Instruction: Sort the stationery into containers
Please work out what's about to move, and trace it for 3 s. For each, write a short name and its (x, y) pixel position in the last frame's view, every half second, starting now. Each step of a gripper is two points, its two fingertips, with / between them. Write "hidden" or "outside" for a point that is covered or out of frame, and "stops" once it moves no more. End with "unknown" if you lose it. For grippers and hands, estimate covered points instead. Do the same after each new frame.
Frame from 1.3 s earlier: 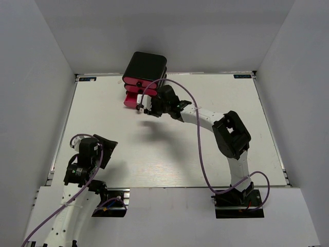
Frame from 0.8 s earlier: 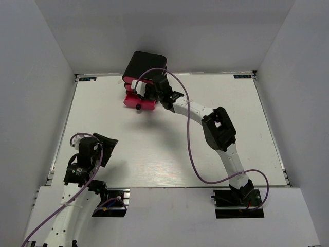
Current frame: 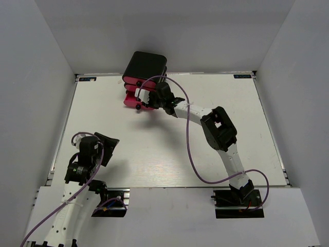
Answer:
pink bottom drawer: (140, 100) (140, 100) (140, 100) (140, 100) (141, 99) (142, 95) (144, 93)
robot's left gripper: (111, 153)/(118, 140) (112, 152)/(118, 139) (124, 140)/(125, 139) (135, 119)/(135, 119) (137, 110)/(138, 109) (138, 107)/(140, 103) (140, 104)/(141, 101)
robot's right gripper: (148, 102)/(149, 98) (148, 103)/(149, 96) (155, 103)/(155, 103) (176, 119)/(176, 119) (182, 118)/(182, 118) (183, 118)/(183, 118) (184, 120)/(184, 120)

